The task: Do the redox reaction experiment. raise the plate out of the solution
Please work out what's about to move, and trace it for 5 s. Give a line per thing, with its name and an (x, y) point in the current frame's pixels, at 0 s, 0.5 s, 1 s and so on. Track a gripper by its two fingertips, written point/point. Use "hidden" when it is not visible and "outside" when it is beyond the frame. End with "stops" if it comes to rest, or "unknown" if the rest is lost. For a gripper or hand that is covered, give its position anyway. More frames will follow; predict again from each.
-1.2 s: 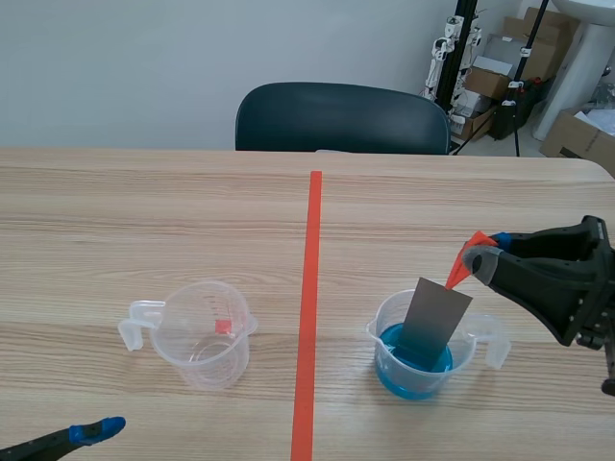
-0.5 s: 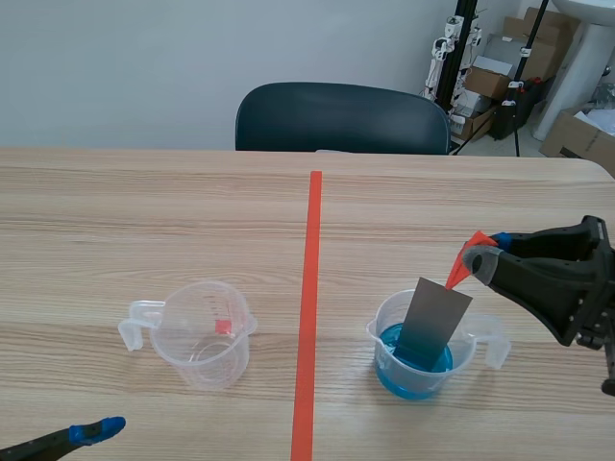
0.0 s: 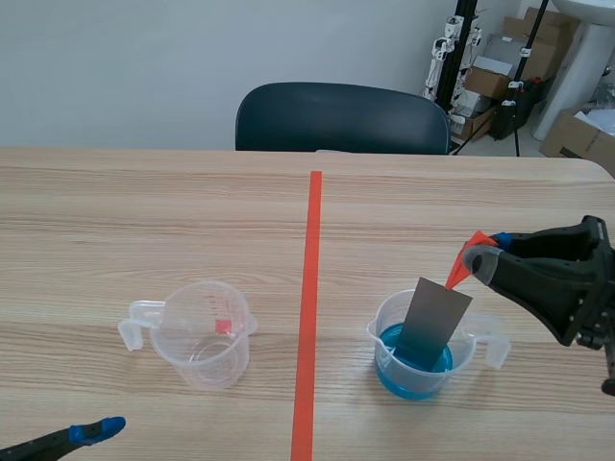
metal plate with red tape tab: (433, 317) (439, 303) (444, 289) (454, 272) (471, 251) (496, 201) (492, 175) stops
robot's left gripper: (117, 439)/outside (112, 439)/outside outside outside outside outside (23, 276)/(23, 276) (65, 189)/(65, 189) (66, 190)/(66, 190) (130, 223)/(130, 223) (229, 231)/(229, 231)
robot's right gripper: (480, 255)/(480, 254) (485, 242)/(485, 240) (493, 226)/(493, 224) (517, 183)/(516, 181) (545, 147)/(544, 146) (586, 82)/(586, 81) (596, 34)/(595, 33) stops

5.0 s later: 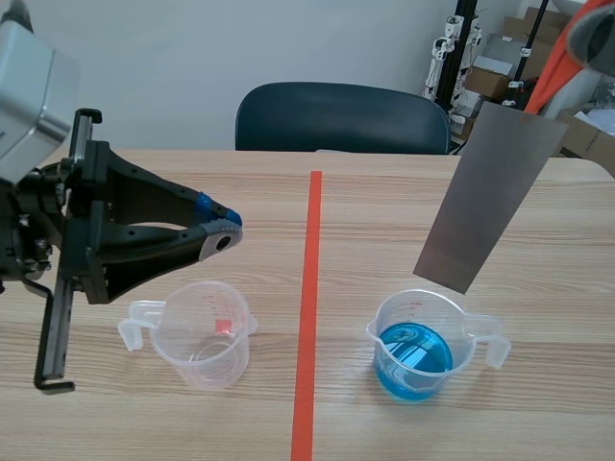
robot's left gripper: (229, 231)/(229, 231) (277, 246)/(277, 246) (306, 238)/(306, 238) (315, 250)/(315, 250) stops

